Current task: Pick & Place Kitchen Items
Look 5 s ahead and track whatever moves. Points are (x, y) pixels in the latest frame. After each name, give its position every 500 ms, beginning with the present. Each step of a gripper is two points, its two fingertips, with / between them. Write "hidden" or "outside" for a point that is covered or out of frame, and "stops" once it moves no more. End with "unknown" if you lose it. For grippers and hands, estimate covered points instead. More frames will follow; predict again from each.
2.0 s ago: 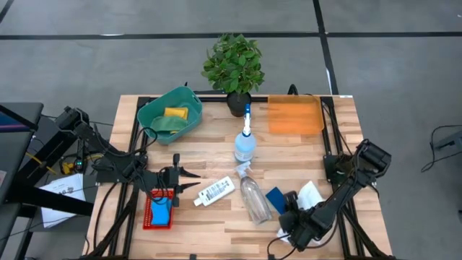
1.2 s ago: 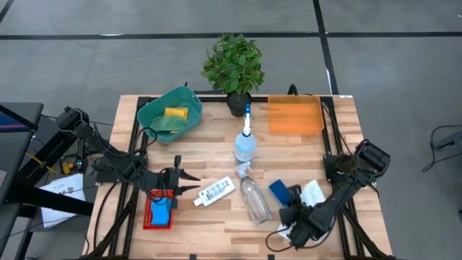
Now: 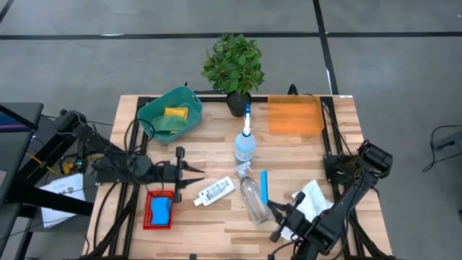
blue sponge: (264, 188) (245, 195) (231, 196) (221, 193) (211, 191) (211, 192) (212, 193) (214, 192) (213, 191) (202, 189) (183, 190)
robot's left gripper: (205, 172)/(205, 178) (213, 171)/(212, 176) (208, 182)/(206, 187) (204, 177)/(203, 184) (205, 175)/(203, 186) (204, 179)/(203, 183) (204, 181)/(204, 182) (206, 181)/(206, 181) (205, 179)/(205, 179) (195, 177)/(195, 177) (180, 178)/(180, 178)
robot's right gripper: (265, 200)/(265, 200) (254, 205)/(254, 205) (230, 215)/(230, 215) (221, 207)/(221, 207) (219, 202)/(219, 202) (219, 202)/(219, 202) (219, 203)/(220, 197) (222, 203)/(226, 187) (237, 199)/(243, 183) (250, 194)/(257, 179) (260, 183)/(267, 170)

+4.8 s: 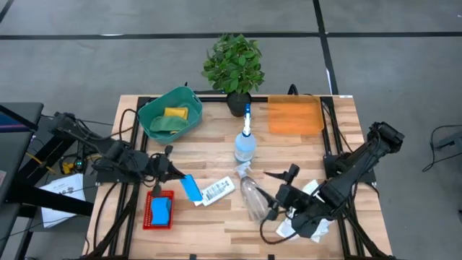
blue sponge: (191, 188) (170, 192) (161, 205) (158, 211) stops
robot's left gripper: (185, 177)/(185, 177) (167, 181)/(167, 181) (156, 192)/(156, 192) (158, 201)/(158, 201) (159, 200)/(159, 200) (159, 199)/(159, 201) (161, 196)/(159, 201) (168, 200)/(165, 206) (190, 184)/(187, 191) (194, 158)/(194, 166) (202, 169)/(200, 176)
robot's right gripper: (257, 186)/(263, 172) (260, 184)/(267, 170) (260, 185)/(267, 171) (260, 185)/(267, 171) (260, 185)/(267, 171) (260, 186)/(267, 172) (260, 186)/(267, 172) (261, 185)/(268, 172) (273, 180)/(281, 169) (288, 199)/(295, 187) (304, 203)/(313, 194)

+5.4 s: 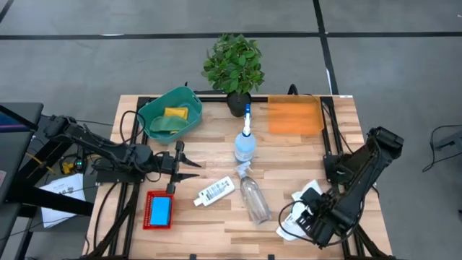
white cloth: (307, 214) (307, 214) (306, 213) (305, 212) (294, 214) (275, 212) (249, 202) (224, 194) (219, 194) stops
robot's left gripper: (201, 168)/(200, 175) (201, 168)/(200, 175) (201, 168)/(200, 175) (201, 168)/(200, 175) (201, 168)/(200, 175) (200, 171)/(198, 179) (209, 172)/(206, 183) (216, 182)/(211, 197) (222, 180)/(217, 195) (220, 183)/(213, 199) (219, 181)/(212, 198)
robot's right gripper: (306, 212)/(315, 203) (303, 217)/(312, 208) (302, 217)/(309, 207) (303, 210)/(304, 209) (296, 211)/(296, 211) (283, 210)/(283, 210) (252, 205)/(252, 205) (229, 189)/(229, 189) (218, 185)/(218, 185) (215, 180)/(215, 180) (213, 181)/(213, 181)

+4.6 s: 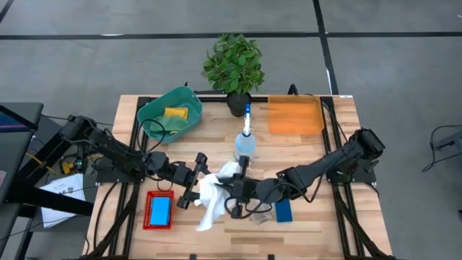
white cloth: (217, 193) (219, 191) (217, 191) (218, 191) (216, 191) (214, 185) (210, 178) (207, 170) (204, 163) (192, 141) (178, 134)
robot's left gripper: (220, 182)/(213, 199) (217, 180)/(211, 197) (217, 181)/(210, 198) (216, 184)/(212, 193) (214, 189)/(214, 189) (215, 181)/(214, 181) (211, 175)/(211, 175) (208, 170)/(208, 171) (208, 160)/(208, 160) (195, 133)/(195, 133) (180, 123)/(180, 123)
robot's right gripper: (213, 180)/(213, 180) (213, 182)/(213, 182) (211, 181)/(211, 181) (211, 185)/(212, 183) (214, 192)/(215, 185) (219, 201)/(220, 186) (229, 201)/(232, 188) (246, 205)/(248, 194) (254, 215)/(255, 205) stops

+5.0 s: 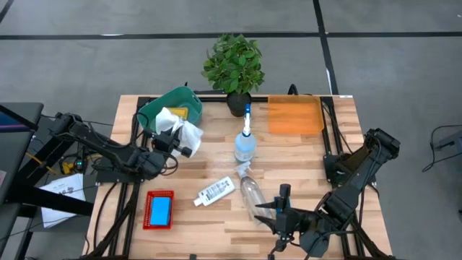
white cloth: (178, 134) (178, 134) (178, 133) (177, 132) (174, 128) (172, 121) (171, 109) (171, 104) (170, 108) (171, 115) (174, 116)
robot's left gripper: (180, 123)/(180, 123) (180, 123)/(180, 123) (179, 122)/(180, 122) (179, 121)/(179, 121) (176, 116)/(176, 116) (175, 106)/(175, 106) (181, 93)/(182, 93) (175, 86)/(175, 86) (175, 92)/(175, 93) (176, 100)/(176, 100) (179, 105)/(180, 105)

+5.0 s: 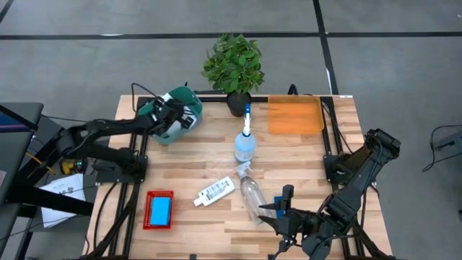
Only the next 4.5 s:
robot's left gripper: (179, 105)/(180, 105) (181, 109)/(181, 109) (180, 108)/(183, 110) (182, 102)/(190, 108) (178, 101)/(185, 106) (184, 107)/(184, 107) (181, 110)/(181, 110) (180, 107)/(182, 108) (188, 113)/(191, 116) (203, 132)/(205, 136)
robot's right gripper: (258, 216)/(259, 207) (258, 215)/(259, 207) (258, 215)/(259, 207) (258, 215)/(259, 207) (258, 216)/(259, 207) (258, 216)/(259, 207) (258, 216)/(259, 207) (258, 216)/(259, 207) (258, 214)/(259, 205) (261, 203)/(264, 195)

